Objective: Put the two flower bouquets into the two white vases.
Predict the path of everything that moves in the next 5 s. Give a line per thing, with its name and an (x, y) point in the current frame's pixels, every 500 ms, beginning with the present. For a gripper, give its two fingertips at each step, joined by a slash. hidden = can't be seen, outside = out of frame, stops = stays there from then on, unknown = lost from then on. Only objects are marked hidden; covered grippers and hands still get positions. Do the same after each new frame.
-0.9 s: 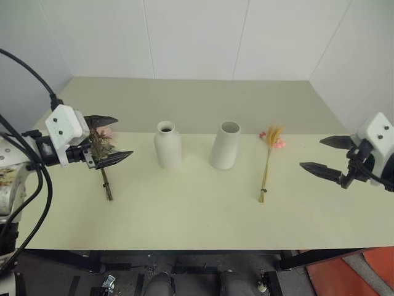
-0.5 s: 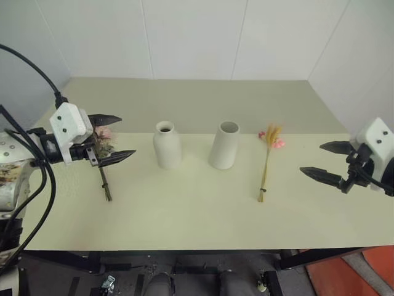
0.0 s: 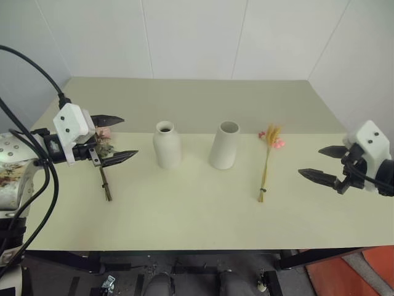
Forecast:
yellow wheat bouquet with pink flowers: (268, 158) (268, 158) (267, 147) (266, 136) (272, 90) (261, 82) (249, 74) (219, 91) (225, 88) stops
left gripper: (125, 120)/(139, 151) (158, 126)/(166, 160) (165, 132)/(172, 165) (172, 138)/(178, 170) (174, 142)/(180, 173) (166, 141)/(172, 172) (157, 139)/(165, 170) (142, 142)/(153, 171) (117, 153)/(126, 157) (111, 150)/(121, 153) (103, 154)/(114, 156)
right gripper: (318, 151)/(298, 171) (287, 146)/(267, 155) (278, 137)/(263, 150) (269, 128)/(260, 144) (268, 101)/(258, 115) (257, 93)/(245, 101) (246, 85)/(232, 87) (231, 99)/(209, 107) (244, 130)/(228, 152) (233, 135)/(222, 160) (230, 137)/(217, 162)

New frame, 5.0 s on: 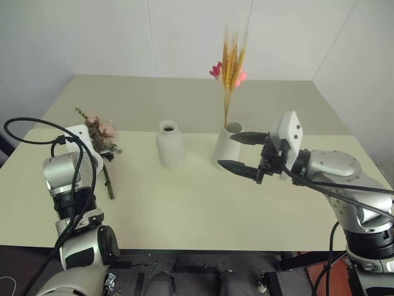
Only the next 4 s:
pink rose bouquet: (98, 149) (101, 147) (101, 63) (110, 22) (134, 31) (155, 41) (158, 55) (155, 81) (151, 82)
left gripper: (103, 154)/(114, 156) (114, 158)/(118, 160) (112, 77)/(117, 78) (118, 36)/(123, 37) (140, 54)/(144, 54) (160, 70)/(164, 70) (159, 83)/(169, 84) (148, 107)/(164, 118) (98, 99)/(119, 123)
right gripper: (230, 137)/(217, 162) (232, 138)/(219, 163) (234, 136)/(221, 160) (239, 138)/(224, 161) (244, 138)/(226, 161) (247, 139)/(228, 160) (248, 139)/(230, 162) (247, 141)/(230, 162) (270, 142)/(254, 164)

